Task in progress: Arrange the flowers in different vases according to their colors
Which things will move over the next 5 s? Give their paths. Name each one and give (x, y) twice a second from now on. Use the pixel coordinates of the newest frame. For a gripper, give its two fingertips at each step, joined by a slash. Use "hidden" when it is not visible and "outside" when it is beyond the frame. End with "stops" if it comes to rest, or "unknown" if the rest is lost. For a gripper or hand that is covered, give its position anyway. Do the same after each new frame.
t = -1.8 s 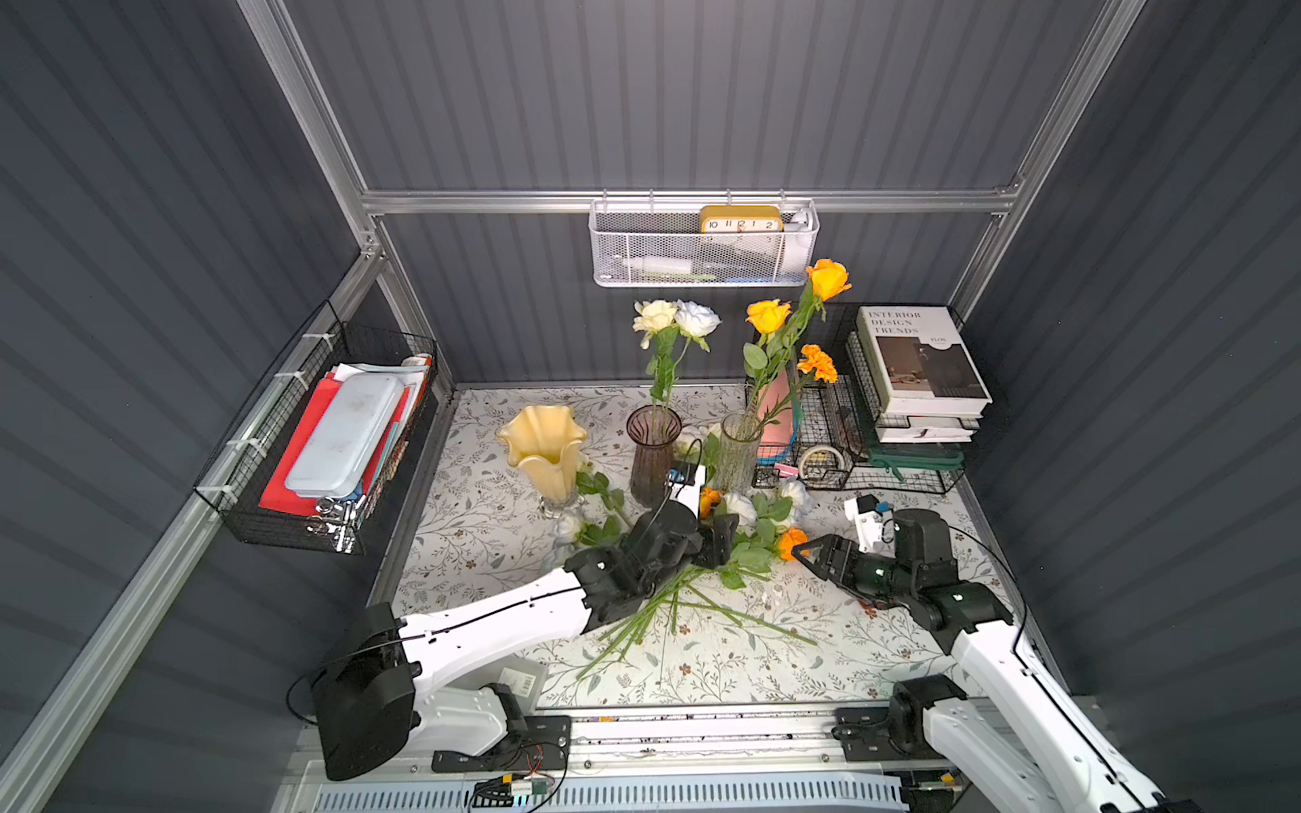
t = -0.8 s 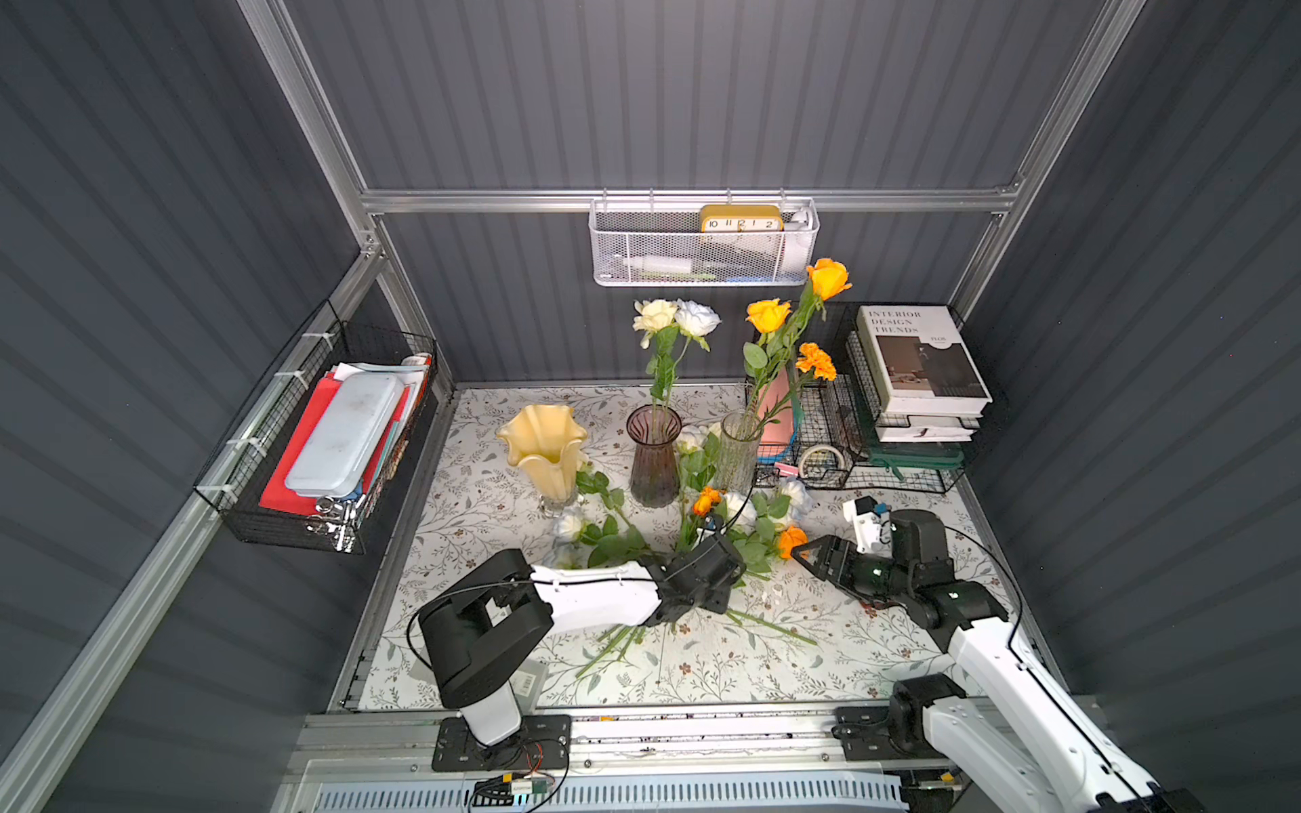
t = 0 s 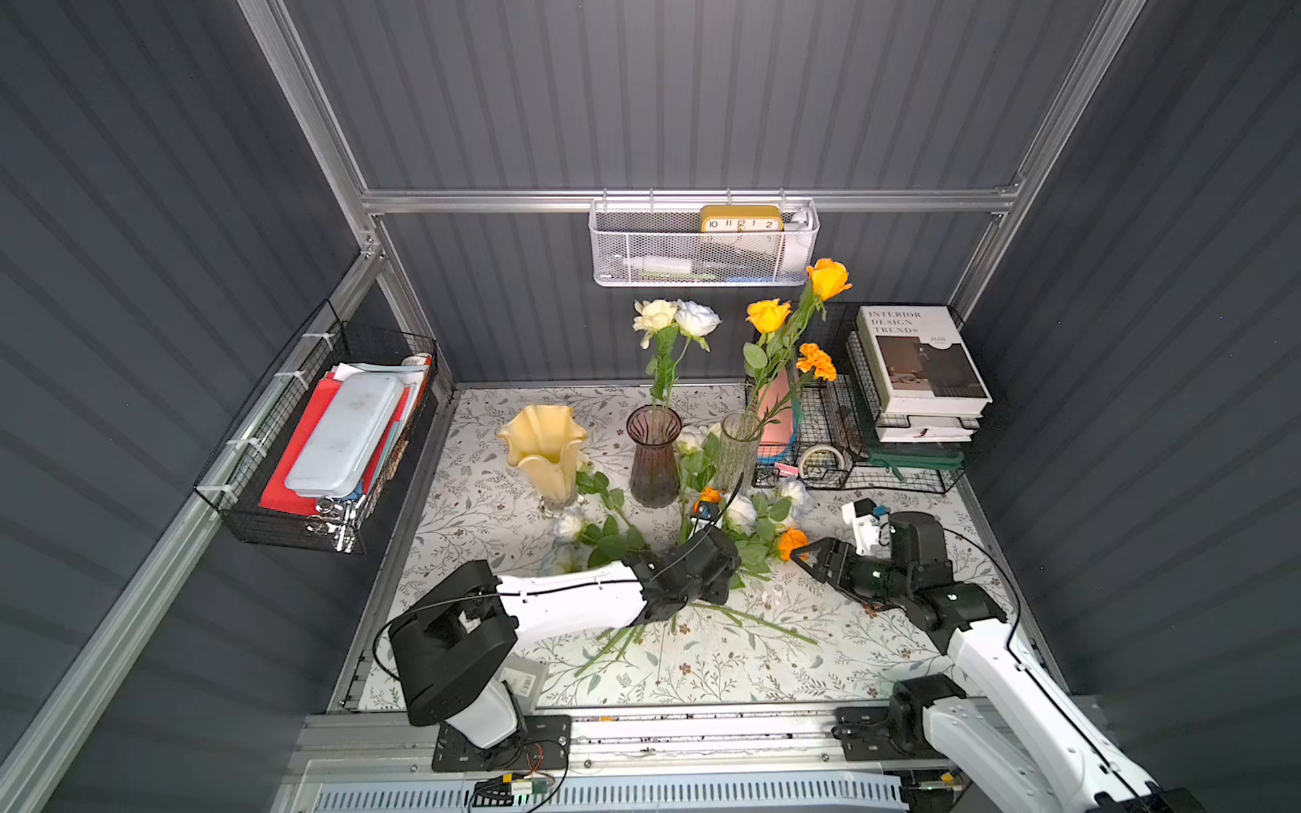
white rose: (716, 563) (716, 563) (716, 563) (716, 563) (716, 563) (716, 565) (731, 550) (749, 517) (758, 422) (717, 370) (675, 317)
robot's left gripper: (704, 561)/(728, 568) (696, 567)/(720, 574) (692, 562)/(718, 569) (697, 568)/(717, 574) (689, 583)/(713, 590) (696, 579)/(708, 582) (708, 561)/(712, 562) (739, 543)/(740, 544) (709, 411)/(711, 412) (598, 271)/(601, 271) (632, 305)/(635, 306)

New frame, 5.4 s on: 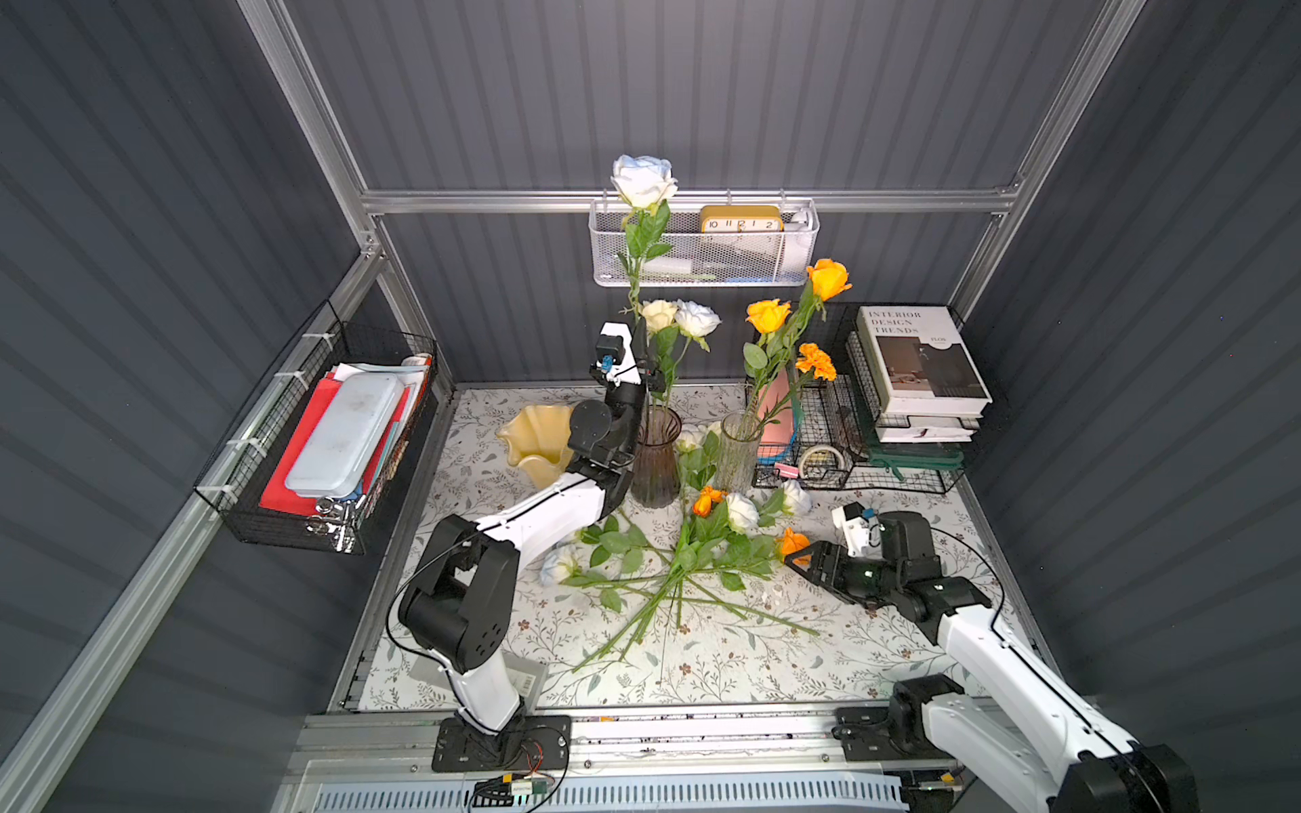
white rose: (642, 274) (661, 295) (675, 380) stops
cream rose: (659, 378) (659, 378) (659, 378) (659, 378) (659, 378) (659, 378) (659, 378) (659, 378) (659, 378) (652, 364) (644, 346)
robot's left gripper: (640, 321)/(642, 321) (658, 335)/(662, 336) (666, 357)/(703, 367) (626, 354)/(674, 364) (611, 393)/(639, 392) (611, 397)/(644, 396) (625, 404)/(655, 405) (629, 406)/(657, 408) (633, 400)/(658, 402) (645, 397)/(652, 398) (636, 365)/(642, 366)

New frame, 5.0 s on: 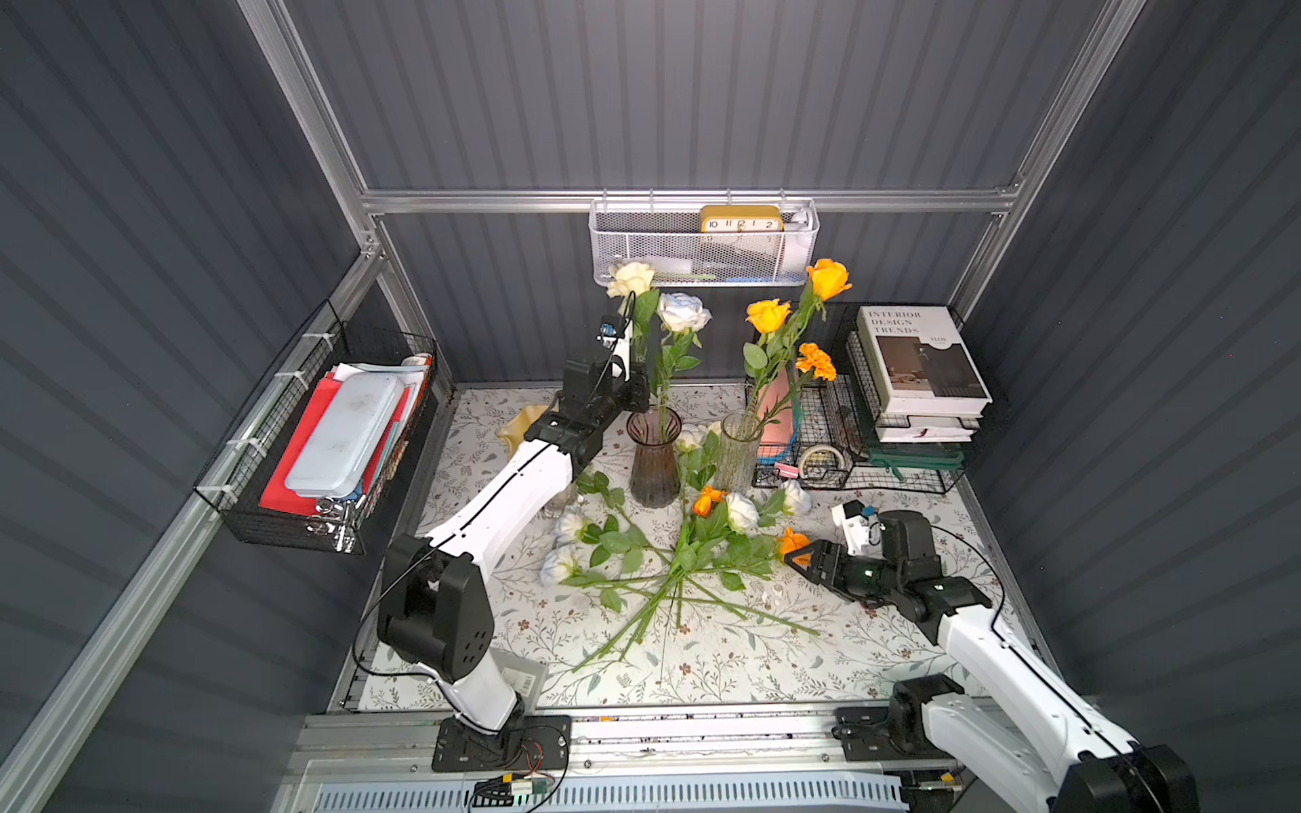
cream rose: (644, 346) (575, 284) (509, 346) (507, 380) stops
robot's left gripper: (636, 365)/(642, 366) (569, 265)/(580, 266) (489, 293)/(498, 293) (503, 338)/(535, 336) (633, 440)/(662, 449) (686, 555)/(705, 560) (676, 578)/(695, 580) (677, 585)/(693, 587) (677, 577)/(693, 579) stops

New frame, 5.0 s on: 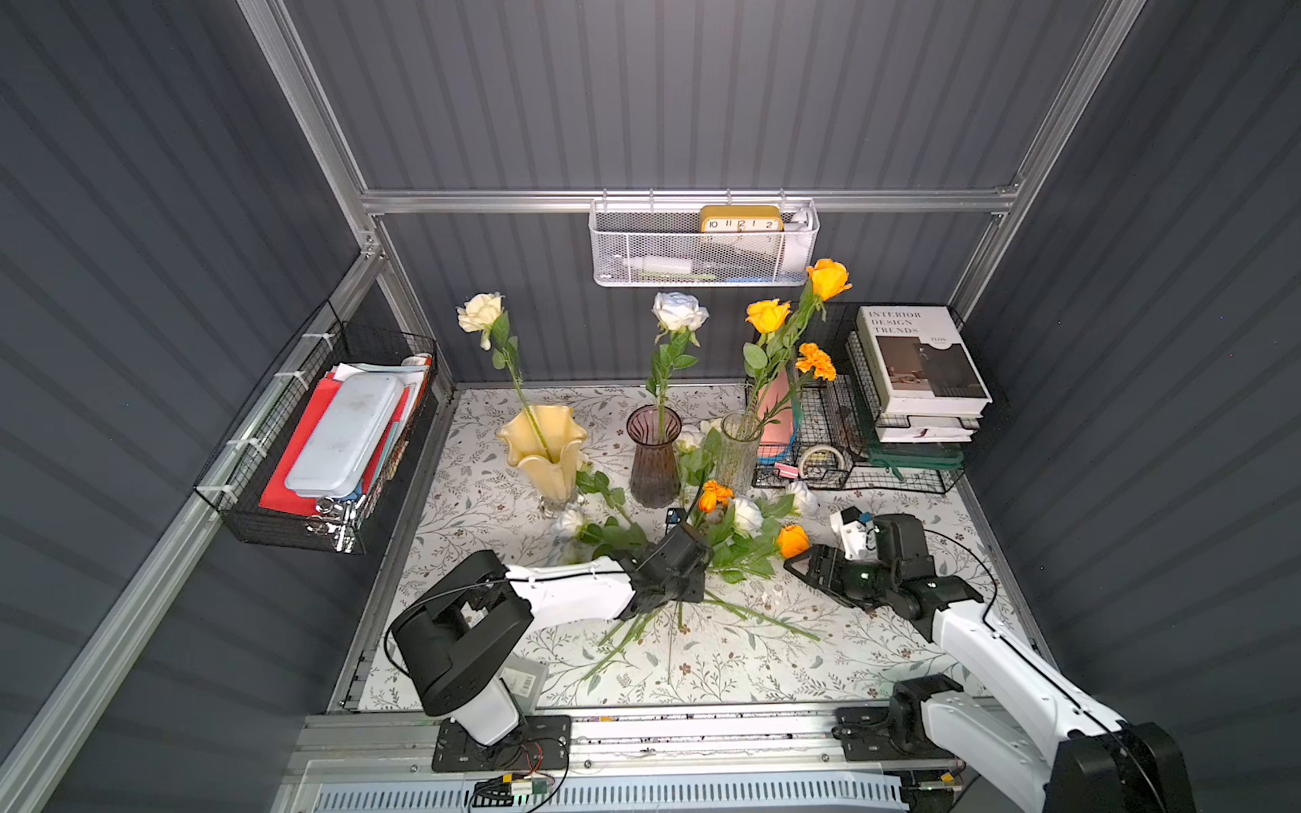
white rose: (695, 567) (697, 562) (698, 558) (702, 548) (707, 533) (710, 521) (718, 508) (728, 480) (703, 571) stops
white rose: (722, 553) (728, 545) (734, 537) (741, 532) (748, 530) (748, 528) (748, 524) stops
small orange flower sprig: (685, 553) (685, 550) (685, 547) (691, 544) (705, 543) (710, 539) (713, 535) (699, 553) stops
robot's left gripper: (683, 573)/(698, 575) (689, 576)/(695, 577) (693, 560)/(697, 561) (711, 540)/(715, 542) (709, 530)/(713, 531) (720, 511)/(725, 513) (721, 503)/(725, 504) (715, 469)/(720, 470) (712, 419)/(722, 424) (672, 563)/(698, 574) (680, 585)/(701, 594)
robot's right gripper: (786, 565)/(807, 576) (786, 564)/(807, 575) (786, 563)/(807, 574) (786, 563)/(807, 574) (784, 547)/(802, 558) (779, 522)/(789, 537) (784, 507)/(789, 522) (783, 515)/(790, 533) (778, 520)/(787, 538) (784, 533)/(797, 551) (785, 539)/(798, 556)

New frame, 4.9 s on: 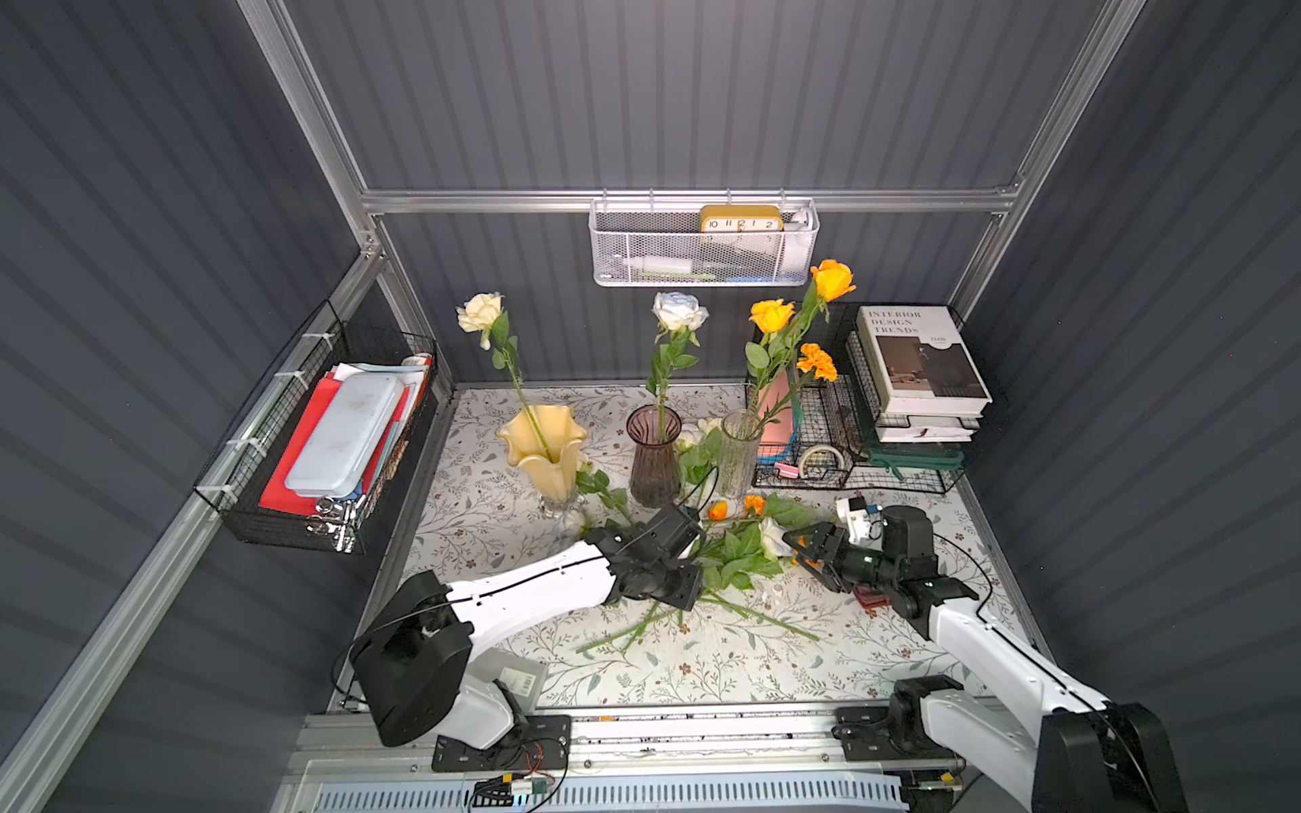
white rose: (703, 571) (703, 571) (703, 571) (703, 571) (703, 571) (691, 496) (675, 403) (659, 309) (626, 248) (619, 291) (592, 254)
robot's left gripper: (677, 581)/(699, 590) (685, 584)/(702, 592) (691, 583)/(706, 590) (693, 585)/(710, 594) (692, 588)/(708, 596) (700, 589)/(702, 591) (719, 545)/(720, 546) (663, 358)/(665, 359) (632, 289)/(634, 289) (629, 327)/(631, 328) (618, 300)/(620, 300)

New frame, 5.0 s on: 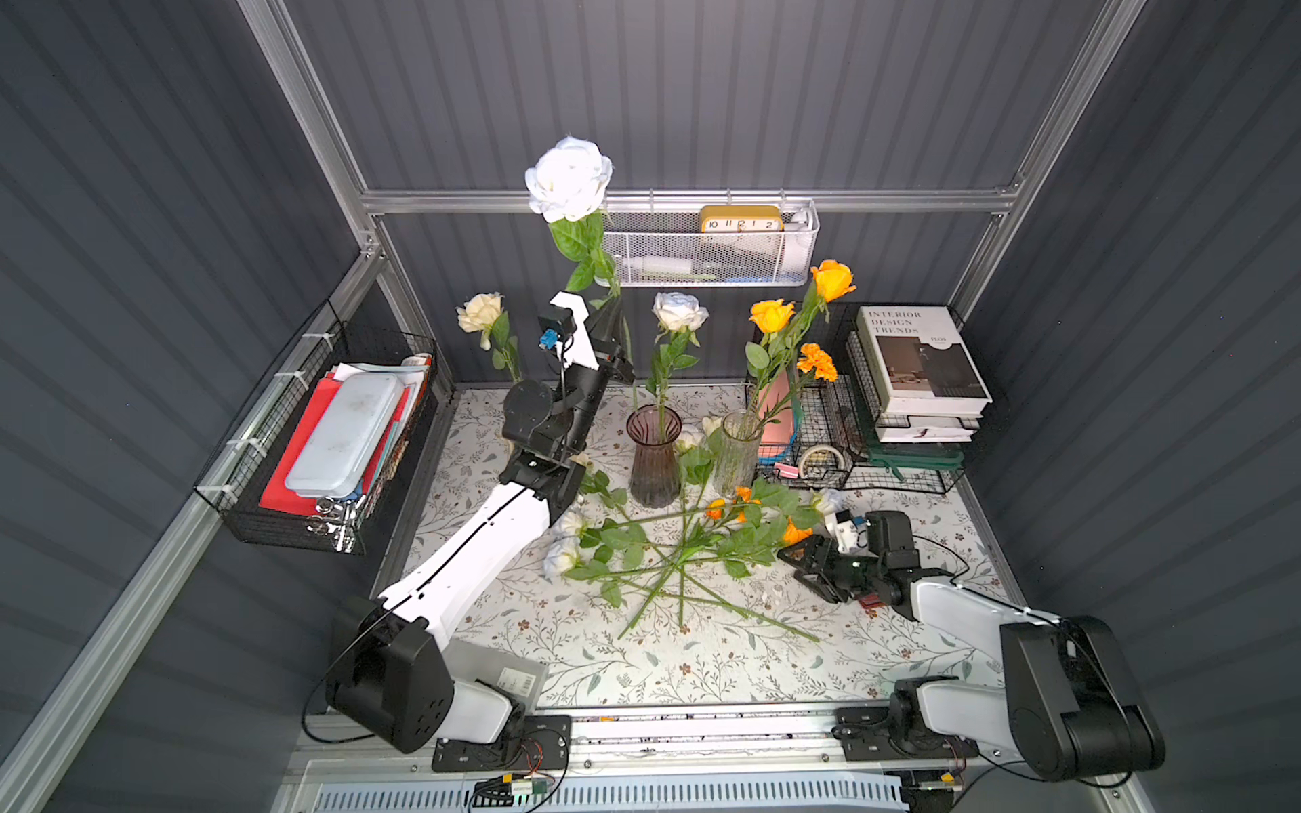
white rose: (592, 254) (620, 314) (648, 374) stops
white rose: (744, 508) (744, 508) (744, 508) (744, 508) (744, 508) (744, 508) (744, 505) (760, 488) (804, 438) (784, 312) (726, 217)
robot's left gripper: (618, 300)/(620, 300) (625, 351)/(662, 362) (653, 403)/(691, 417) (671, 478)/(702, 493) (682, 482)/(706, 503) (682, 493)/(704, 515) (690, 494)/(702, 506) (718, 496)/(723, 502) (756, 461)/(758, 465) (675, 344)/(678, 347) (659, 305)/(662, 307)
robot's right gripper: (780, 555)/(795, 573) (780, 554)/(796, 571) (791, 551)/(806, 567) (802, 552)/(818, 570) stops

